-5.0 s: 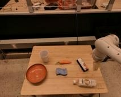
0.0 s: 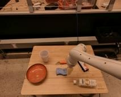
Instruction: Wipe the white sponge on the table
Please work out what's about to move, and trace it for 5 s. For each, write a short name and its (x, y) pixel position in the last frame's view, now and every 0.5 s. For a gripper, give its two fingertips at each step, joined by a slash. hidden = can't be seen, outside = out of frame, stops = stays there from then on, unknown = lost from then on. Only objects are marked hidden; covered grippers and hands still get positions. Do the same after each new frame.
robot's right gripper: (67, 74)/(65, 62) (67, 75)/(65, 62) (67, 75)/(65, 63) (67, 76)/(65, 64) (67, 76)/(65, 65) (67, 76)/(65, 65) (67, 76)/(66, 65) (67, 77)/(66, 65) (68, 76)/(66, 65) (68, 77)/(66, 66) (67, 77)/(64, 66)

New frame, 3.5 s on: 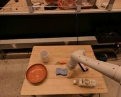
blue sponge: (62, 72) (62, 72) (62, 72) (62, 72) (62, 72) (62, 72) (62, 72) (61, 72) (62, 71) (63, 71) (63, 70)
robot's right gripper: (67, 77)/(66, 65) (68, 76)/(66, 65) (68, 77)/(66, 66) (67, 77)/(64, 66) (66, 78)/(64, 66) (65, 78)/(63, 67) (65, 78)/(62, 67) (63, 78)/(61, 69) (62, 74)/(62, 72) (63, 72)/(63, 71) (65, 71)/(65, 70)

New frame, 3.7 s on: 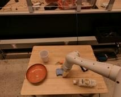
blue sponge: (61, 72) (62, 71) (63, 70) (63, 69) (62, 69) (61, 69) (59, 71) (60, 72) (62, 71) (64, 69) (62, 70)
robot's right gripper: (63, 76)/(61, 70) (63, 73)/(63, 72) (64, 71)/(64, 71) (65, 70)/(65, 69) (65, 69)/(65, 68) (62, 69)/(62, 69) (59, 72)/(59, 72) (62, 73)/(61, 72) (65, 72)/(64, 71) (65, 70)/(65, 69) (64, 70)/(64, 69)

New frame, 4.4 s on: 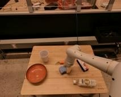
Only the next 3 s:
blue sponge: (64, 69) (62, 70) (61, 70) (60, 73) (63, 72) (64, 70) (65, 68)
robot's right gripper: (65, 70)/(65, 69) (65, 70)/(65, 69) (63, 71)/(62, 70) (60, 74)/(60, 73) (65, 73)/(64, 72) (66, 71)/(65, 70) (65, 68)/(65, 68)

